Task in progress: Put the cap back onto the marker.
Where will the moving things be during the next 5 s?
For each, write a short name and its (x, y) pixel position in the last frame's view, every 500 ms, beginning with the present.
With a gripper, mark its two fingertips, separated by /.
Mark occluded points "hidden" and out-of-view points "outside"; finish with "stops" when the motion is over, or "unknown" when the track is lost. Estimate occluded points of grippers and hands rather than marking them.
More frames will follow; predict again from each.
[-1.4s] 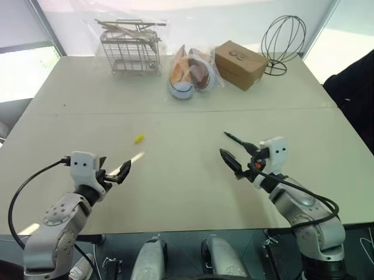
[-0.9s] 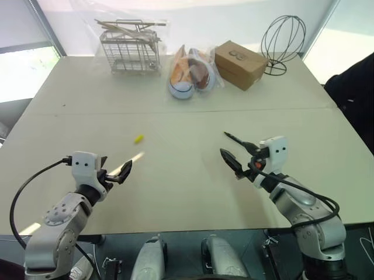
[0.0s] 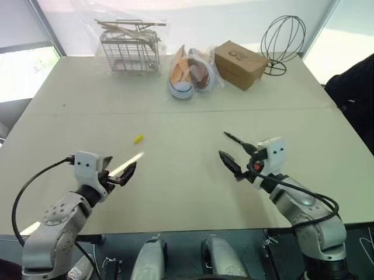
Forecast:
black marker: (242, 143) (242, 143) (242, 143) (242, 143) (233, 142) (221, 142) (214, 143) (217, 145) (220, 146) stops
left gripper: (113, 156)/(136, 162) (114, 155)/(137, 163) (115, 154)/(137, 165) (116, 153)/(137, 166) (114, 148)/(135, 162) (111, 139)/(131, 155) (128, 135)/(146, 148) (130, 134)/(148, 145) (132, 136)/(149, 145) (136, 138)/(146, 144) (142, 140)/(146, 143)
right gripper: (219, 150)/(241, 143) (224, 150)/(245, 141) (230, 149)/(249, 139) (234, 149)/(252, 138) (229, 146)/(239, 139) (221, 146)/(224, 141) (214, 146)/(217, 141) (216, 148)/(220, 142) (219, 148)/(222, 143) stops

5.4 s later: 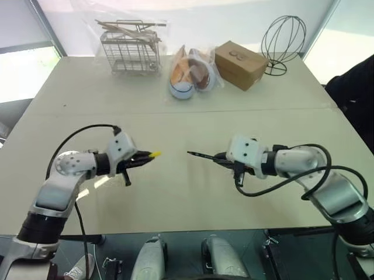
black marker: (213, 158) (207, 156) (206, 155) (206, 155) (207, 154) (209, 153) (210, 153) (209, 152) (208, 151) stops
yellow marker cap: (155, 154) (165, 160) (170, 158) (173, 155) (173, 155) (172, 155) (172, 155) (173, 153) (176, 152) (178, 151) (180, 150)
left gripper: (152, 153)/(155, 157) (163, 158)/(164, 163) (168, 156)/(169, 161) (171, 153)/(172, 158) (171, 153)/(172, 158) (170, 153)/(171, 158) (170, 152)/(171, 158) (171, 150)/(172, 156) (173, 149)/(174, 154) (176, 148)/(177, 154) (178, 148)/(179, 153)
right gripper: (213, 160)/(215, 155) (207, 158)/(208, 154) (206, 158)/(207, 153) (206, 157)/(206, 153) (207, 157)/(208, 152) (209, 156)/(210, 150) (210, 155)/(210, 150) (209, 155)/(209, 149) (208, 154)/(208, 148) stops

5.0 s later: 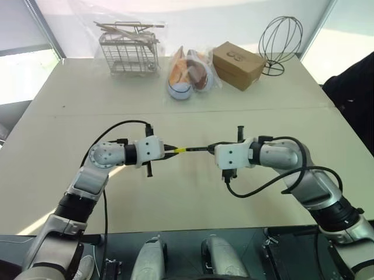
black marker: (206, 149) (206, 148) (206, 146) (207, 145) (207, 142) stops
yellow marker cap: (180, 150) (180, 148) (180, 146) (181, 144) (181, 141) stops
left gripper: (178, 148)/(179, 153) (178, 146)/(179, 151) (179, 144)/(180, 149) (180, 141)/(180, 146) stops
right gripper: (207, 151)/(208, 146) (208, 150)/(208, 145) (208, 149)/(208, 144) (208, 147)/(209, 142) (209, 144)/(209, 139) stops

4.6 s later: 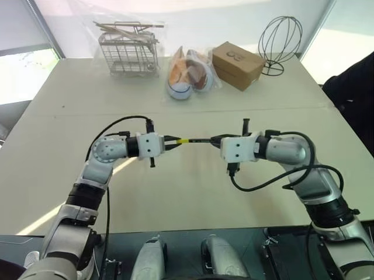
black marker: (208, 141) (209, 141) (209, 141) (209, 141) (204, 142) (200, 143) (197, 144) (197, 147) (221, 141) (252, 138) (268, 140)
yellow marker cap: (182, 141) (183, 142) (183, 142) (183, 142) (179, 144) (174, 145) (171, 147) (171, 152) (200, 137) (235, 125) (255, 128)
left gripper: (181, 138)/(182, 143) (181, 139)/(182, 144) (182, 140)/(182, 145) (185, 138)/(186, 146) (190, 134)/(191, 150) (194, 131)/(195, 155) (194, 130)/(196, 159) (180, 141)/(181, 171) (156, 129)/(167, 154) (138, 121)/(157, 140) (137, 124)/(156, 142)
right gripper: (210, 143)/(211, 138) (211, 143)/(211, 138) (211, 143)/(211, 138) (209, 143)/(209, 138) (204, 145)/(204, 139) (200, 146)/(200, 141) (197, 147)/(197, 142) (196, 150)/(196, 145) (221, 144)/(223, 139) (249, 140)/(254, 135) (254, 142)/(267, 132)

